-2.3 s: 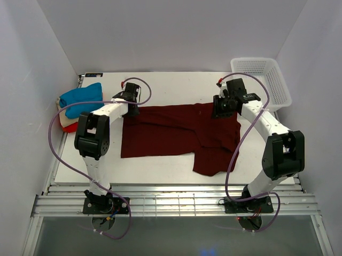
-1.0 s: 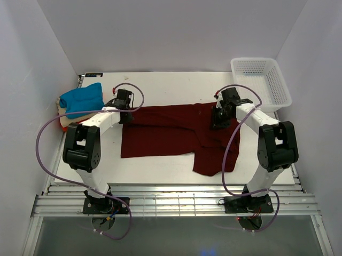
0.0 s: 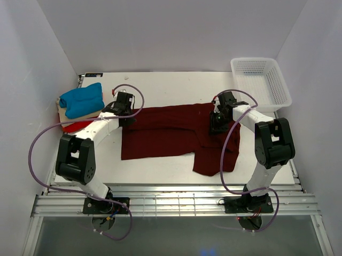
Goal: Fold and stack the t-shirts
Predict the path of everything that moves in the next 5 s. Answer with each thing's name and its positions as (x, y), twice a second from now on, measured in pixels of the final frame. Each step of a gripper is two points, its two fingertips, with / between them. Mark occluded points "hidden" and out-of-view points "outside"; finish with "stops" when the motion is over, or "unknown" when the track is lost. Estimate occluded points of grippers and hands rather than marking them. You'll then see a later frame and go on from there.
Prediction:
dark red t-shirt: (186, 134) (186, 134) (186, 134) (186, 134) (186, 134) (186, 134) (184, 124) (184, 119) stops
robot's left gripper: (129, 122)/(129, 122) (133, 122)/(133, 122) (129, 131)/(129, 131) (131, 124)/(131, 124) (134, 124)/(134, 124) (134, 124)/(134, 124) (132, 116)/(132, 116) (125, 106)/(131, 104) (119, 137)/(128, 135) (119, 147)/(128, 144) (121, 147)/(130, 145)
robot's right gripper: (209, 134)/(212, 134) (210, 134)/(212, 134) (210, 134)/(211, 134) (210, 134)/(211, 134) (213, 127)/(215, 127) (218, 128)/(219, 128) (215, 117)/(217, 117) (218, 99)/(223, 99) (223, 141)/(230, 141) (227, 145)/(234, 146) (227, 155)/(234, 155)

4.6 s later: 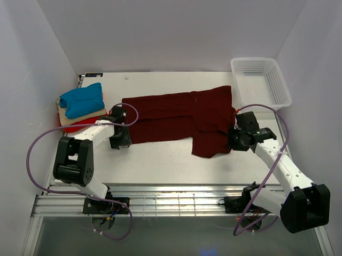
robot's left gripper: (119, 148)/(128, 146) (121, 147)/(130, 144) (122, 142)/(131, 140) (121, 143)/(129, 141) (126, 140)/(126, 140) (125, 142)/(125, 142) (124, 141)/(124, 141) (124, 142)/(124, 142) (124, 142)/(124, 142) (124, 142)/(124, 142) (125, 132)/(125, 132)
robot's right gripper: (227, 147)/(234, 148) (226, 154)/(234, 155) (224, 153)/(231, 153) (223, 152)/(230, 152) (228, 150)/(228, 150) (231, 143)/(231, 143) (227, 144)/(234, 144) (224, 147)/(231, 147) (227, 149)/(227, 149) (229, 134)/(229, 134) (222, 123)/(222, 123)

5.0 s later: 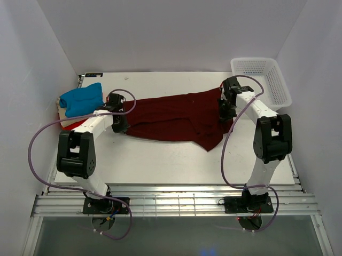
dark red t-shirt: (181, 117) (179, 112) stops
robot's left gripper: (125, 131)/(125, 131) (123, 128)/(123, 128) (123, 126)/(123, 126) (123, 125)/(123, 125) (111, 111)/(118, 108) (130, 104)/(130, 104) (159, 118)/(160, 118) (160, 121)/(161, 121) (159, 123)/(160, 123) (157, 125)/(158, 125) (157, 127)/(158, 127)
robot's right gripper: (222, 122)/(222, 122) (221, 112)/(221, 112) (221, 108)/(221, 108) (221, 106)/(221, 106) (220, 93)/(223, 93) (215, 98)/(221, 98) (201, 117)/(206, 117) (198, 127)/(203, 126) (199, 127)/(204, 126) (202, 127)/(202, 127) (196, 101)/(197, 101)

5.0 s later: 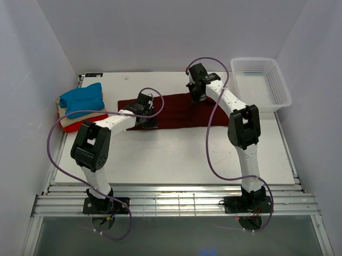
dark red t-shirt: (178, 110) (178, 110) (178, 110) (177, 111) (175, 113) (172, 115) stops
robot's left gripper: (156, 127)/(158, 127) (152, 128)/(153, 128) (136, 124)/(136, 123) (127, 124)/(127, 124) (122, 127)/(122, 127) (123, 143)/(123, 143) (130, 157)/(130, 157) (125, 136)/(125, 136) (126, 142)/(126, 142) (125, 146)/(125, 146) (127, 148)/(127, 148)
robot's right gripper: (196, 103)/(197, 102) (200, 108)/(203, 107) (206, 109)/(209, 108) (206, 116)/(209, 115) (208, 118)/(211, 117) (208, 122)/(211, 122) (202, 112)/(205, 111) (206, 115)/(210, 115) (212, 105)/(216, 105) (213, 111)/(216, 111) (211, 112)/(214, 112)

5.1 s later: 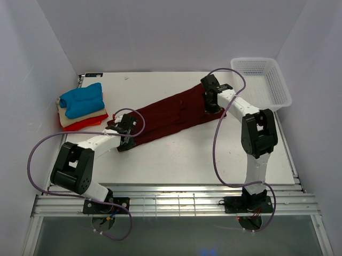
dark red t-shirt: (170, 116) (173, 119) (174, 127) (171, 128) stops
robot's left gripper: (128, 149)/(128, 149) (145, 158)/(145, 158) (165, 180)/(165, 180) (174, 193)/(174, 193) (196, 183)/(196, 183) (189, 153)/(189, 153) (159, 169)/(165, 171) (153, 173)/(158, 175) (159, 169)/(165, 171) (157, 169)/(163, 170) (160, 170)/(160, 170)
robot's right gripper: (210, 113)/(213, 113) (205, 114)/(208, 114) (202, 113)/(205, 113) (194, 107)/(196, 106) (190, 104)/(193, 103) (190, 80)/(197, 78) (186, 107)/(192, 106) (183, 117)/(189, 115) (183, 115)/(189, 114) (184, 118)/(190, 116) (185, 120)/(190, 118)

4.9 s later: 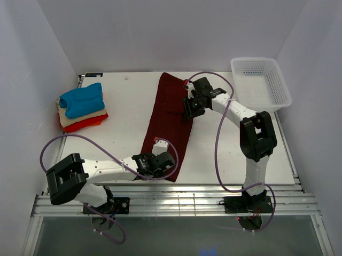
robot's left gripper: (159, 170)/(161, 170) (160, 171)/(160, 171) (156, 172)/(156, 172) (155, 179)/(155, 179) (151, 173)/(158, 174) (168, 166)/(168, 166) (170, 174)/(170, 174) (183, 174)/(183, 174) (185, 168)/(186, 168) (170, 140)/(181, 141) (143, 172)/(154, 172)
robot's right gripper: (185, 119)/(190, 117) (185, 121)/(191, 119) (185, 121)/(191, 119) (184, 119)/(190, 117) (182, 110)/(187, 109) (187, 110)/(187, 110) (188, 113)/(188, 113) (184, 109)/(184, 109) (182, 108)/(184, 108) (199, 110)/(206, 109) (195, 161)/(204, 159)

